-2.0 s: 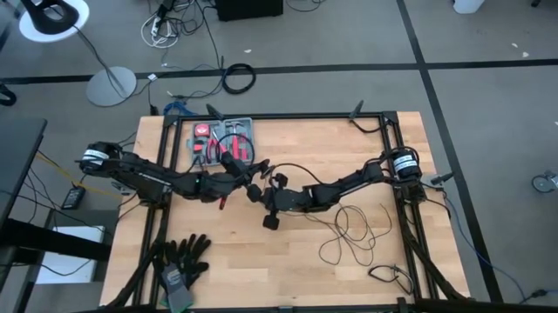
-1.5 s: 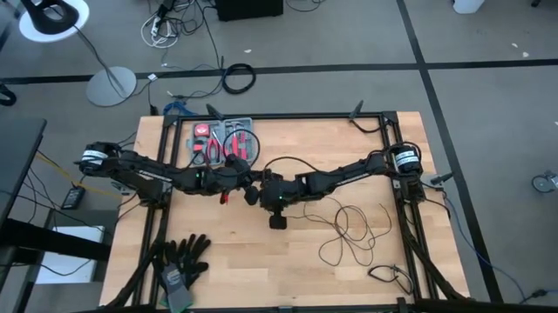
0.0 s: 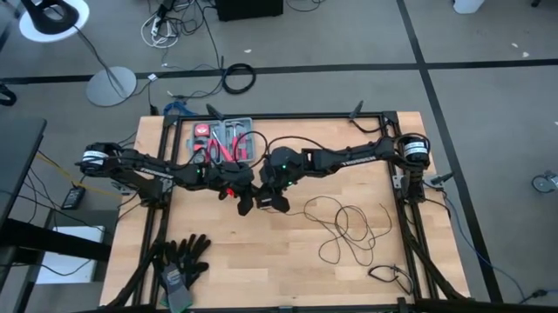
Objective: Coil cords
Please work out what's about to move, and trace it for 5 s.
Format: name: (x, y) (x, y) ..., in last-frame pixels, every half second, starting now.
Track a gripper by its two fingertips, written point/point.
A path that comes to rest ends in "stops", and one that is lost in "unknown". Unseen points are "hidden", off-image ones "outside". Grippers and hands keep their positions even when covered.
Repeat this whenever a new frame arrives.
black wire spool: (262, 198) (263, 199) (263, 199) (264, 198) (275, 193) (289, 183) (291, 174) (281, 173) (275, 173) stops
robot's left gripper: (264, 194)/(264, 194) (264, 191)/(264, 191) (264, 193)/(264, 193) (260, 195)/(260, 195) (272, 181)/(272, 181) (291, 174)/(291, 174) (285, 165)/(285, 165) (274, 168)/(274, 168) (270, 167)/(270, 167) stops
robot's right gripper: (257, 195)/(257, 195) (277, 186)/(277, 186) (275, 185)/(275, 185) (278, 176)/(278, 176) (287, 202)/(287, 202) (299, 193)/(299, 193) (297, 193)/(298, 190) (300, 203)/(303, 198) (299, 194)/(303, 189) (293, 197)/(295, 193) (291, 193)/(293, 190)

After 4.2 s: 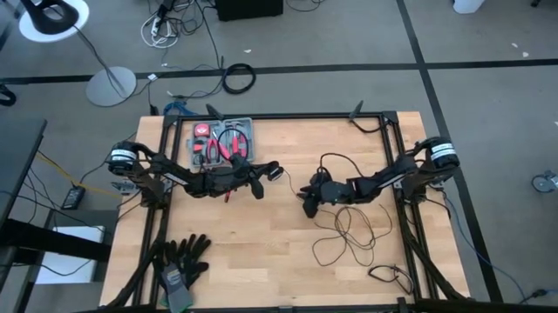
black wire spool: (275, 172) (275, 172) (275, 172) (275, 171) (274, 171) (274, 174) (273, 183) (272, 191) (273, 193) (271, 184) (265, 178)
robot's left gripper: (269, 165)/(269, 165) (269, 166)/(269, 166) (269, 166)/(269, 166) (270, 164)/(270, 164) (269, 165)/(269, 165) (268, 162)/(268, 162) (268, 166)/(268, 166) (272, 183)/(272, 183) (273, 189)/(273, 189) (269, 177)/(269, 177) (261, 172)/(261, 172)
robot's right gripper: (297, 196)/(300, 191) (293, 191)/(295, 188) (293, 194)/(294, 190) (293, 195)/(295, 192) (297, 194)/(297, 194) (285, 202)/(285, 202) (262, 199)/(262, 199) (264, 196)/(264, 196) (279, 185)/(279, 185) (287, 191)/(287, 190) (292, 196)/(294, 193)

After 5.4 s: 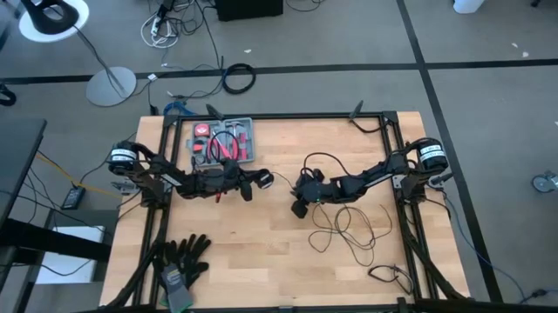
black wire spool: (264, 179) (262, 181) (262, 181) (262, 181) (262, 181) (262, 182) (266, 179) (268, 182) (270, 188) stops
robot's left gripper: (261, 172)/(261, 172) (259, 174)/(259, 174) (259, 174)/(259, 174) (259, 174)/(259, 174) (259, 174)/(259, 174) (259, 175)/(259, 175) (262, 173)/(262, 173) (265, 170)/(265, 170) (268, 182)/(268, 182) (269, 184)/(269, 184) (265, 182)/(265, 182)
robot's right gripper: (291, 192)/(293, 189) (291, 186)/(293, 183) (290, 184)/(294, 178) (290, 180)/(294, 174) (290, 185)/(291, 182) (290, 186)/(292, 182) (296, 190)/(296, 190) (264, 200)/(264, 200) (267, 187)/(267, 187) (283, 182)/(283, 182) (294, 193)/(295, 190)

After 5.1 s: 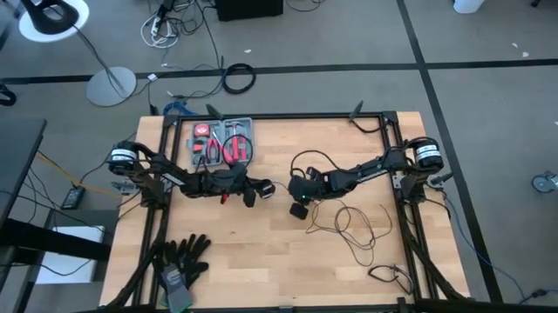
black wire spool: (266, 189) (267, 187) (271, 186) (271, 184) (269, 178) (268, 181) (267, 188) (266, 189) (267, 192) (261, 192) (256, 186)
robot's left gripper: (264, 182)/(264, 182) (265, 180)/(265, 180) (267, 179)/(267, 179) (266, 176)/(266, 176) (264, 170)/(264, 170) (264, 176)/(264, 176) (264, 182)/(264, 182) (264, 182)/(264, 182) (264, 186)/(264, 186) (255, 183)/(255, 183) (251, 178)/(251, 178)
robot's right gripper: (293, 195)/(294, 192) (292, 194)/(294, 189) (297, 190)/(298, 188) (294, 194)/(294, 194) (274, 205)/(274, 205) (259, 200)/(259, 200) (276, 183)/(276, 183) (287, 198)/(289, 193) (291, 200)/(293, 194) (289, 204)/(292, 199) (283, 200)/(285, 194)

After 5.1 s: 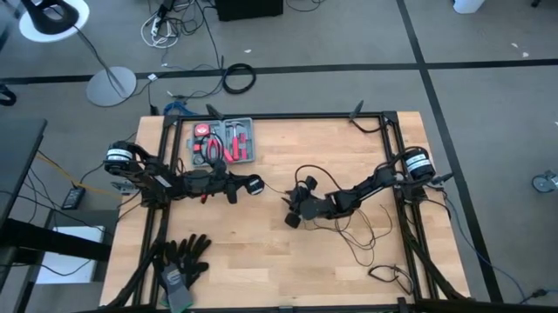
black wire spool: (255, 185) (259, 182) (263, 178) (276, 183) (273, 190) (272, 190) (270, 190) (268, 191) (266, 192) (266, 192) (271, 185)
robot's left gripper: (251, 178)/(251, 178) (251, 177)/(251, 177) (260, 171)/(260, 171) (272, 176)/(272, 176) (271, 184)/(271, 184) (270, 185)/(270, 185) (268, 183)/(268, 183) (263, 184)/(263, 184) (263, 184)/(263, 184) (264, 186)/(264, 186) (269, 173)/(269, 173)
robot's right gripper: (283, 198)/(285, 192) (285, 195)/(285, 195) (277, 199)/(277, 199) (269, 197)/(269, 197) (279, 186)/(279, 186) (291, 187)/(292, 185) (295, 203)/(299, 198) (297, 209)/(301, 203) (297, 199)/(300, 195) (297, 196)/(298, 196) (280, 207)/(280, 207)

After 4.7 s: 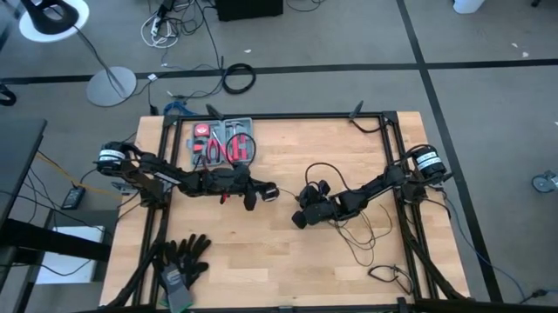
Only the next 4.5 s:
black wire spool: (270, 192) (272, 181) (270, 190) (268, 190) (265, 191) (268, 192) (273, 192) (273, 186) (271, 178) (269, 170)
robot's left gripper: (268, 184)/(268, 184) (269, 173)/(269, 173) (265, 182)/(265, 182) (264, 186)/(264, 186) (262, 184)/(262, 184) (262, 184)/(262, 184) (271, 184)/(271, 184) (271, 166)/(271, 166) (264, 157)/(264, 157) (263, 161)/(263, 161)
robot's right gripper: (296, 198)/(296, 198) (266, 205)/(266, 205) (262, 192)/(262, 192) (279, 186)/(280, 184) (289, 195)/(290, 191) (298, 201)/(298, 201) (287, 204)/(287, 204) (283, 208)/(283, 208) (267, 212)/(267, 212) (274, 213)/(275, 211)

